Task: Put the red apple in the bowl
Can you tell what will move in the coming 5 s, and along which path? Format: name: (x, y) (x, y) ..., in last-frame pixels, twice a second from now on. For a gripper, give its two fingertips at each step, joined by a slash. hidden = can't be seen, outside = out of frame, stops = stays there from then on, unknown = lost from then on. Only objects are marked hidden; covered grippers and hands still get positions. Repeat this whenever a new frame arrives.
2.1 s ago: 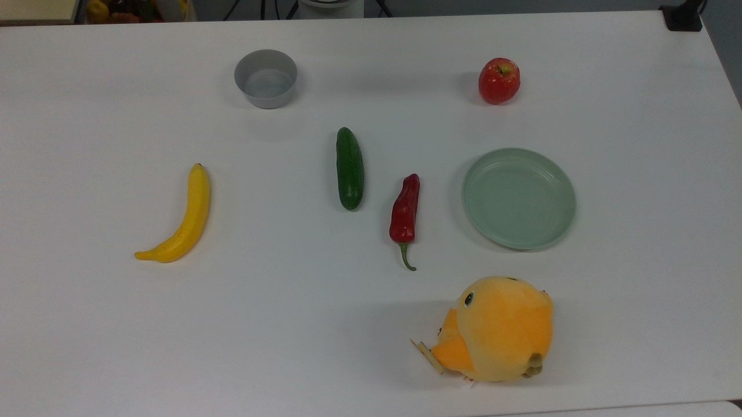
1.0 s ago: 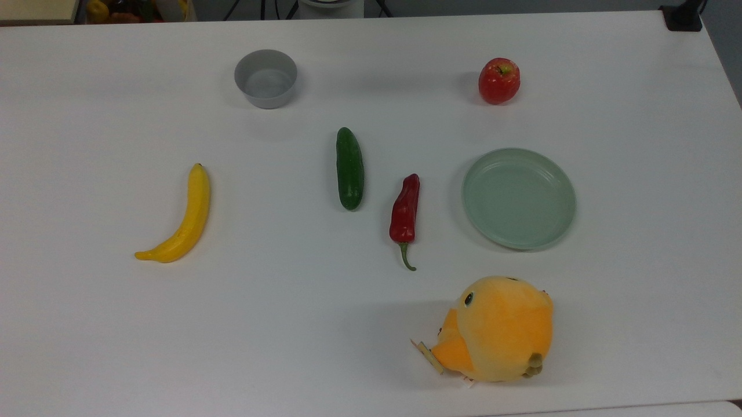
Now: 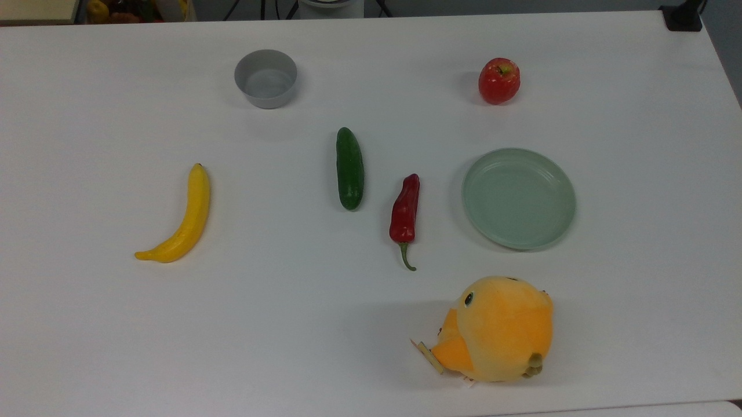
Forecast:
red apple: (500, 81) (500, 81) (500, 81) (500, 81) (499, 81) (497, 82) (496, 83) (496, 79) (485, 48) (447, 12) (385, 2)
gripper: outside outside (477, 25)/(521, 8) (483, 61)/(525, 44) (479, 77)/(521, 63) (476, 83)/(517, 71) (481, 84)/(513, 74) (481, 83)/(513, 73) (475, 46)/(510, 38) (423, 4)/outside outside

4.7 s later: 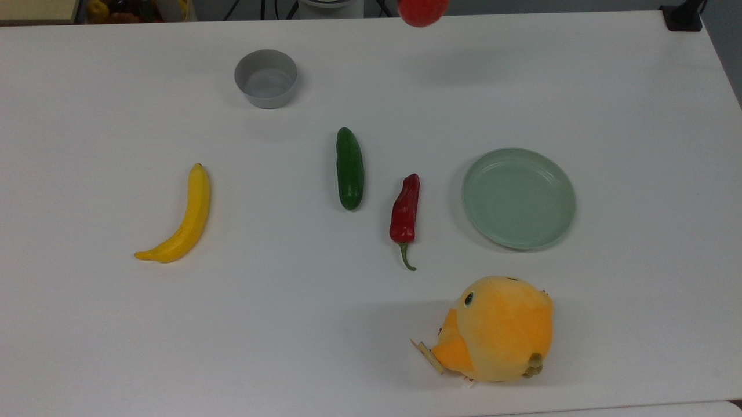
red apple: (423, 2) (357, 1) (293, 0) (277, 33) (274, 66) (271, 76) stops
gripper: outside outside outside (256, 34)/(296, 27) (255, 68)/(293, 61) (252, 75)/(288, 71) (250, 76)/(286, 72) (249, 75)/(285, 71) (243, 73)/(288, 68) (240, 71)/(287, 66) (216, 23)/(271, 21)

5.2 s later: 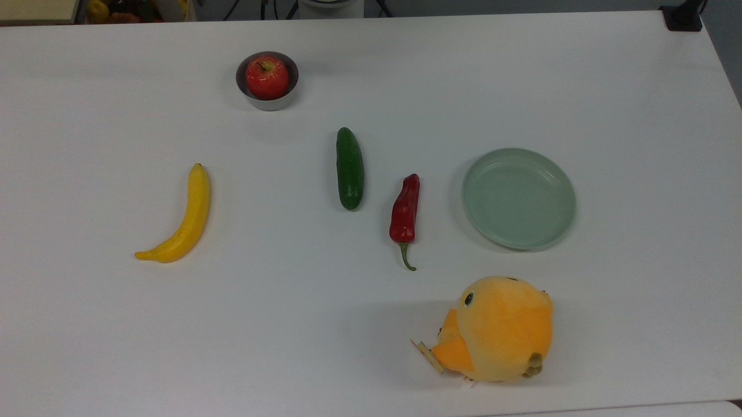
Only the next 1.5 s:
gripper: outside outside outside/(313, 0) (245, 25)/(312, 27)

